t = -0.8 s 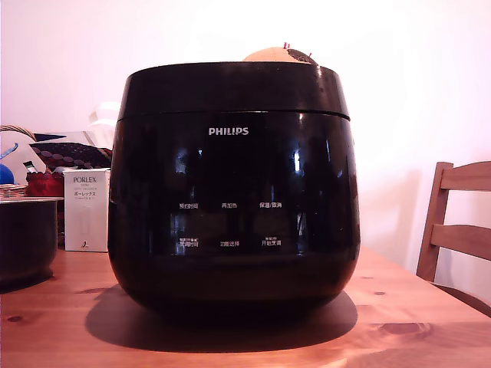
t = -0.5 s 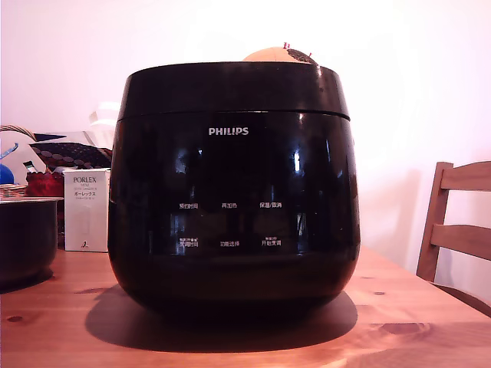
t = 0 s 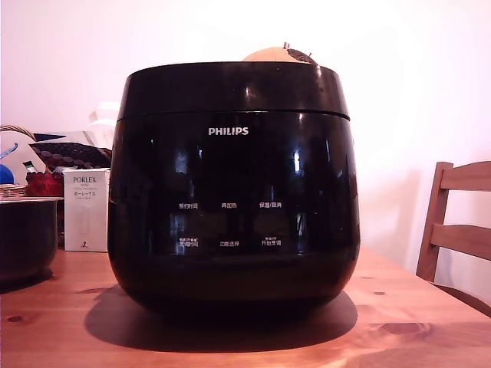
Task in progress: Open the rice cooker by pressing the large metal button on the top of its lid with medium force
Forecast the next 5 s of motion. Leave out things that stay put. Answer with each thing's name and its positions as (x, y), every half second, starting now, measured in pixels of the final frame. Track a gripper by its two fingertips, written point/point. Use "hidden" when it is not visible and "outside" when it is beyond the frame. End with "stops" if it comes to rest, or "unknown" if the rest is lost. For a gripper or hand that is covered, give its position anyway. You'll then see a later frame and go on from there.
black robot gripper: outside outside outside outside outside (219, 36)/(221, 29) (243, 65)/(245, 60) (245, 70)/(248, 65) (246, 73)/(250, 68) (242, 74)/(246, 69) (238, 74)/(242, 69)

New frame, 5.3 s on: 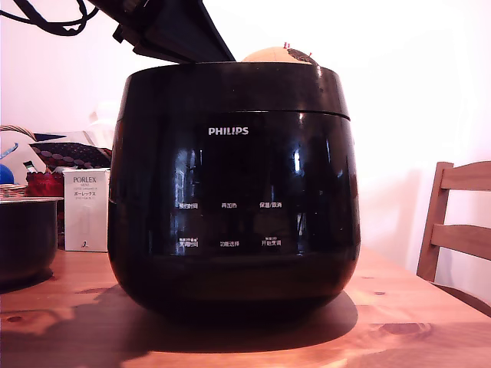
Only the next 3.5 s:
black rice cooker lid: (233, 90) (233, 90) (234, 85) (234, 85) (234, 74) (234, 60) (236, 51) (238, 54)
black robot gripper: (236, 74)/(240, 69) (239, 76)/(243, 70) (222, 73)/(227, 67) (211, 75)/(216, 69) (199, 50)/(204, 44) (184, 11)/(188, 5) outside outside

